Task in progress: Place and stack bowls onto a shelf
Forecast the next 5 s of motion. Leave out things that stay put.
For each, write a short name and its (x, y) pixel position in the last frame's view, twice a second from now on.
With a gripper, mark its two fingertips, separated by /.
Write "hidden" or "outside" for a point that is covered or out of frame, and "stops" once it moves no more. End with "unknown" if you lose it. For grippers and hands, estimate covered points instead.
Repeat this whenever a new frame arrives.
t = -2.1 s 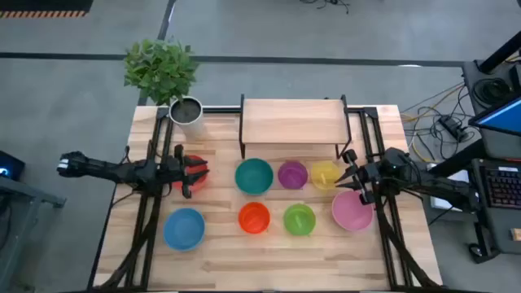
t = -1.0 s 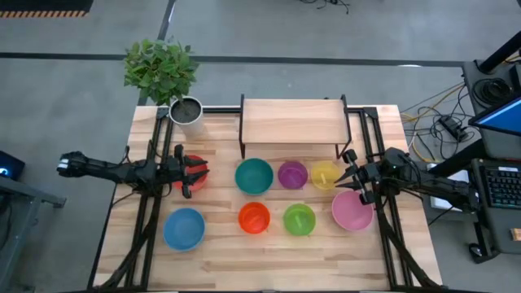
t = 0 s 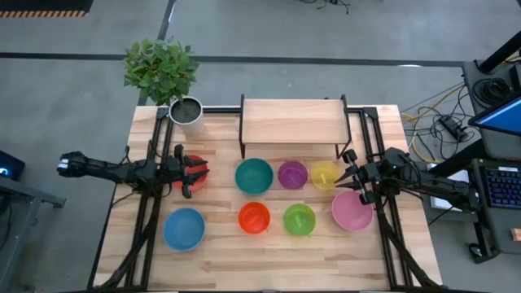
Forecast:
robot's right gripper: (333, 187)/(332, 185) (333, 187)/(332, 185) (333, 187)/(332, 185) (333, 187)/(332, 185) (329, 173)/(329, 171) (329, 155)/(329, 153) (305, 153)/(305, 151) (275, 160)/(275, 159) (262, 170)/(262, 168) (258, 176)/(258, 174) (256, 183)/(255, 178)

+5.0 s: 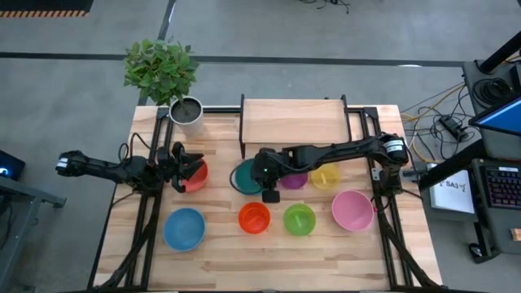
teal bowl: (254, 177) (254, 177) (254, 177) (253, 176) (265, 158) (308, 114) (313, 112) (317, 112) stops
robot's left gripper: (204, 156)/(204, 162) (204, 156)/(205, 162) (204, 156)/(204, 162) (204, 156)/(204, 162) (204, 156)/(204, 162) (204, 156)/(204, 161) (204, 156)/(204, 161) (204, 156)/(204, 161) (204, 156)/(204, 161) (204, 156)/(204, 161) (211, 168)/(211, 172)
robot's right gripper: (256, 183)/(255, 178) (256, 198)/(254, 186) (253, 199)/(252, 193) (252, 195)/(252, 195) (258, 177)/(258, 176) (301, 127)/(301, 127) (305, 125)/(305, 125) (304, 125)/(304, 125) (303, 128)/(306, 122) (297, 117)/(302, 109) (287, 126)/(289, 120)

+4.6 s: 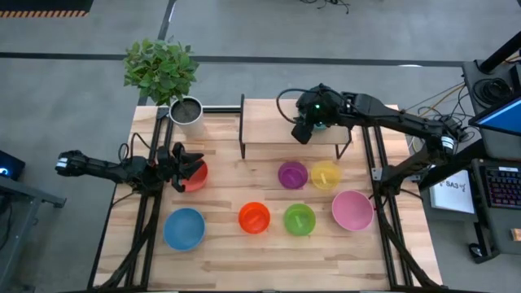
orange bowl: (254, 217) (254, 217) (254, 217) (254, 217) (254, 217) (254, 217) (254, 217) (254, 217) (254, 217) (259, 204) (270, 172)
robot's left gripper: (204, 156)/(204, 161) (213, 173)/(213, 176) (221, 166)/(220, 172) (241, 181)/(241, 188) (252, 205)/(253, 213) (251, 203)/(252, 212) (250, 197)/(251, 207) (250, 197)/(252, 207) (251, 201)/(252, 208) (252, 201)/(252, 201) (263, 155)/(263, 155)
robot's right gripper: (294, 118)/(299, 110) (287, 140)/(288, 133) (306, 186)/(305, 181) (317, 209)/(316, 206) (314, 214)/(313, 211) (311, 214)/(310, 211) (312, 206)/(311, 203) stops

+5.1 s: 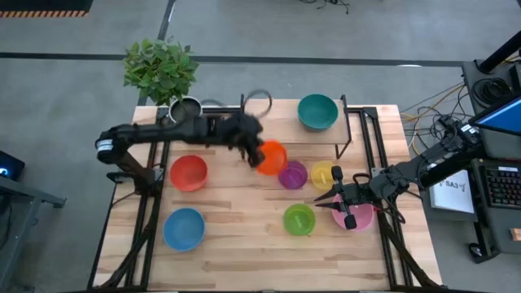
orange bowl: (269, 157) (271, 111) (270, 112) stops
robot's left gripper: (263, 141)/(263, 141) (263, 100)/(263, 100) (266, 96)/(266, 96) (260, 102)/(260, 102) (259, 101)/(261, 104) (261, 107)/(263, 112) (257, 169)/(257, 176) (224, 152)/(226, 158) (216, 147)/(218, 153) stops
robot's right gripper: (315, 205)/(315, 202) (315, 205)/(315, 202) (315, 205)/(315, 202) (315, 206)/(315, 203) (315, 206)/(315, 203) (312, 198)/(312, 195) (298, 197)/(299, 195) (290, 178)/(291, 175) (280, 183)/(282, 178) (284, 208)/(285, 198) (295, 211)/(295, 202)

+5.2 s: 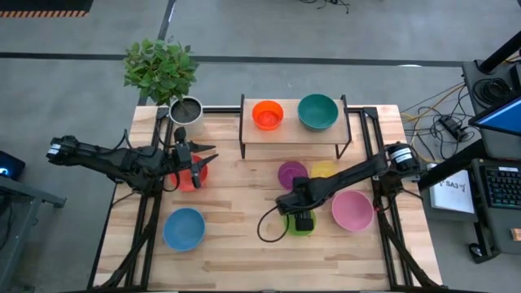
translucent green bowl: (300, 221) (300, 225) (273, 181) (260, 144) (268, 116) (271, 107) (270, 109) stops
robot's right gripper: (297, 212)/(296, 203) (297, 211)/(297, 211) (268, 179)/(268, 179) (266, 114)/(266, 114) (284, 93)/(284, 93) (280, 99)/(280, 99) (275, 96)/(279, 93) (273, 88)/(273, 88) stops

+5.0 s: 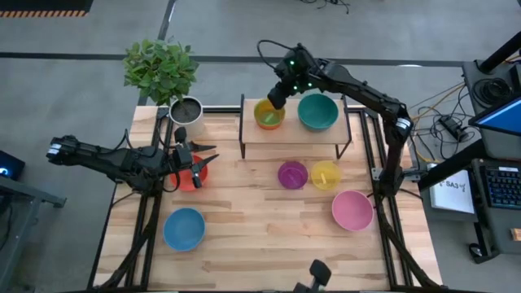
red bowl: (189, 173) (189, 173) (189, 173) (189, 173) (189, 173) (189, 174) (190, 175) (197, 172) (230, 164) (271, 139) (297, 120)
robot's left gripper: (217, 147)/(219, 153) (217, 147)/(219, 153) (221, 149)/(223, 154) (218, 164)/(221, 167) (195, 176)/(200, 179) (195, 176)/(204, 183) (201, 181)/(208, 187) (206, 184)/(206, 184) (230, 188)/(230, 188) (270, 163)/(270, 163) (292, 143)/(292, 143)
robot's right gripper: (271, 90)/(272, 90) (272, 123)/(272, 123) (289, 180)/(289, 180) (298, 196)/(298, 196) (301, 196)/(301, 196) (302, 197)/(302, 197) (302, 197)/(302, 197) (306, 209)/(306, 209) (314, 220)/(314, 220) (321, 219)/(321, 219) (331, 219)/(331, 219)

